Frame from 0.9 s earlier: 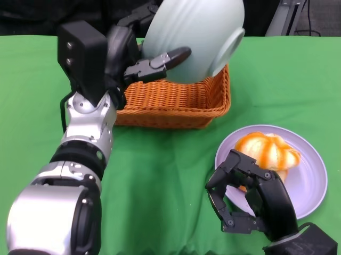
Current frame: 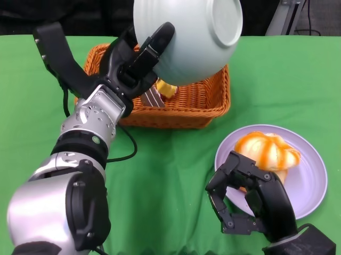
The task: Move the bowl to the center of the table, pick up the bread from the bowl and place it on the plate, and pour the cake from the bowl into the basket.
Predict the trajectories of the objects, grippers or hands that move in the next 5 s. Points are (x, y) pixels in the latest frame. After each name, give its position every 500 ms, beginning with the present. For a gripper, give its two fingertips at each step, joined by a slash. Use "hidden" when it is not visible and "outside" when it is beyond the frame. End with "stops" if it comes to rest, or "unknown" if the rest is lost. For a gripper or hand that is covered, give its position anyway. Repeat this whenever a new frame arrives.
pale green bowl: (188, 32) (178, 27) (176, 27) (172, 26) (172, 25) (179, 26) (178, 27) (149, 36) (137, 61) (130, 104) (130, 136)
left gripper: (171, 24)/(163, 26) (151, 8)/(151, 22) (148, 8)/(148, 22) (146, 7)/(146, 21) (151, 17)/(148, 24) (165, 48)/(157, 33) (171, 75)/(161, 46) (146, 96)/(146, 76) (125, 128)/(134, 118) (116, 167)/(123, 161) (112, 198)/(118, 192)
right gripper: (209, 195)/(207, 189) (209, 193)/(206, 187) (209, 193)/(206, 187) (209, 193)/(206, 187) (209, 194)/(207, 188) (211, 193)/(208, 187) (211, 192)/(209, 186) (211, 192)/(208, 186) (212, 191)/(209, 186) (215, 191)/(212, 186) (216, 191)/(214, 185)

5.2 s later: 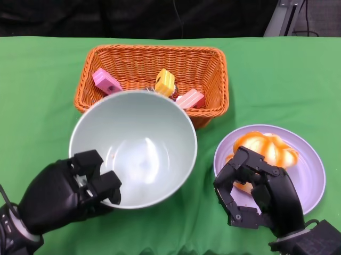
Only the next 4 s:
pale green bowl: (133, 149) (127, 161) (127, 159) (124, 161) (129, 164) stops
left gripper: (112, 209)/(117, 203) (109, 219)/(114, 214) (109, 216)/(117, 210) (106, 219)/(129, 192) (110, 223)/(128, 159) (120, 196)/(134, 147) (137, 177)/(147, 148) (161, 194)/(168, 187) (166, 208)/(170, 204)
right gripper: (217, 191)/(215, 185) (217, 190)/(215, 184) (217, 190)/(215, 184) (217, 190)/(215, 184) (217, 190)/(215, 184) (218, 192)/(216, 186) (216, 195)/(214, 190) (210, 209)/(207, 204) (207, 216)/(204, 211)

